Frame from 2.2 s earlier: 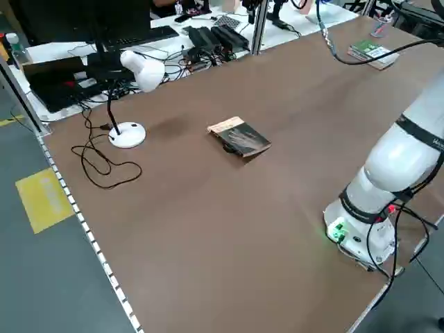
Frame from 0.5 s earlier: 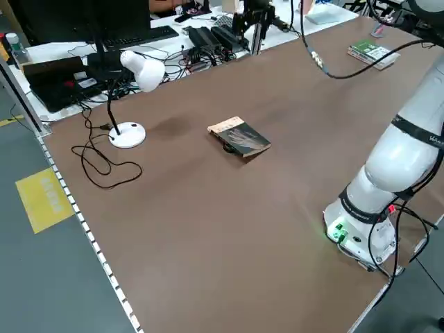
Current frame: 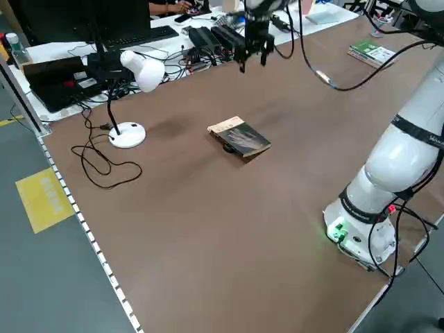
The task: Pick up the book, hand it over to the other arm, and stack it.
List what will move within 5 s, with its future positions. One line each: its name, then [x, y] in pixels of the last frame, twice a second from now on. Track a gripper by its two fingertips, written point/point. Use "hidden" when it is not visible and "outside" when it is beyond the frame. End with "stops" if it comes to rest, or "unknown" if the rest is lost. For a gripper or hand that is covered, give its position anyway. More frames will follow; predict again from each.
left gripper: [243, 72]/[264, 65] [232, 89]/[254, 81] [222, 106]/[245, 97] [216, 120]/[239, 110] [216, 132]/[239, 119] [216, 141]/[238, 127] [215, 146]/[236, 131] [215, 148]/[233, 132] [214, 150]/[230, 134] [215, 148]/[229, 132] [217, 146]/[229, 130]

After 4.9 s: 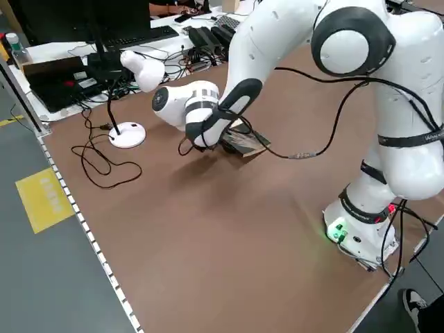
left gripper: [216, 146]/[228, 130] [218, 144]/[230, 128] [220, 143]/[231, 126] [220, 142]/[231, 125] [220, 142]/[232, 125] [221, 142]/[232, 125] [222, 141]/[234, 125] [223, 141]/[235, 125] [225, 141]/[236, 125] [226, 139]/[235, 126] [227, 137]/[234, 128]

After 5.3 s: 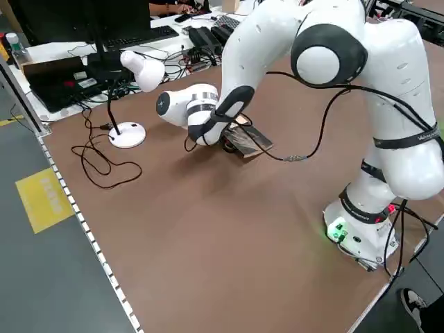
dark paperback book: [243, 137] [244, 137] [245, 135] [246, 130] [249, 118] [253, 96] [271, 71] [290, 45] [305, 25] hidden hidden
left gripper: [228, 136]/[233, 129] [228, 134]/[232, 129] [229, 130]/[231, 126] [230, 124]/[232, 120] [232, 111]/[234, 107] [236, 87]/[238, 83] [256, 62]/[258, 58] [276, 37]/[278, 33] [296, 16]/[298, 12] [315, 15]/[317, 11] [334, 14]/[336, 10]

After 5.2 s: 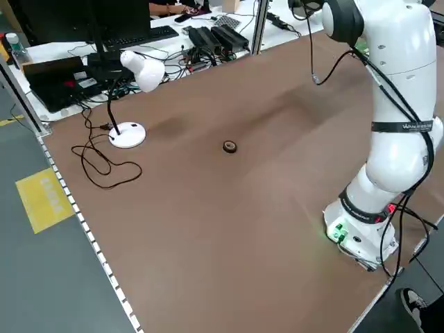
left gripper: [342, 14]/[344, 10] [351, 19]/[353, 15] [361, 24]/[363, 20] [364, 27]/[367, 23] [368, 29]/[370, 25] [371, 31]/[373, 27] [372, 32]/[374, 28] [372, 33]/[374, 29] stops

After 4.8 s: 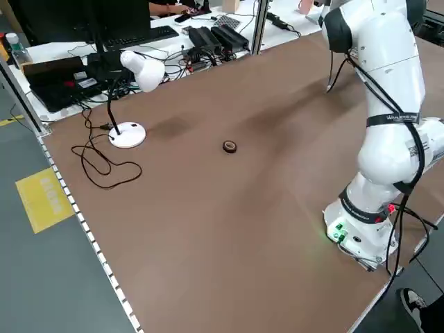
left gripper: [374, 35]/[376, 31] [374, 35]/[376, 31] [373, 37]/[377, 30] [371, 39]/[378, 26] [369, 40]/[379, 24] [356, 37]/[367, 20] [343, 33]/[354, 17] [320, 34]/[333, 20] [296, 36]/[312, 22] [273, 37]/[291, 25] [260, 40]/[281, 32]

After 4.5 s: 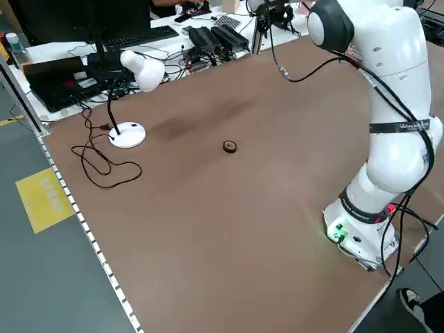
dark paperback book: hidden hidden hidden hidden [385, 39] [382, 40] [381, 41] [379, 42] [378, 42] stops
left gripper: [273, 37]/[291, 25] [260, 40]/[281, 32] [252, 43]/[274, 38] [251, 47]/[273, 41] [251, 50]/[274, 44] [255, 50]/[279, 44] [259, 42]/[283, 36] [263, 33]/[287, 28] stops
right gripper: outside outside outside outside [390, 33]/[391, 36] [386, 35]/[388, 38] [385, 35]/[386, 39] [383, 36]/[384, 40] [382, 37]/[383, 40] stops

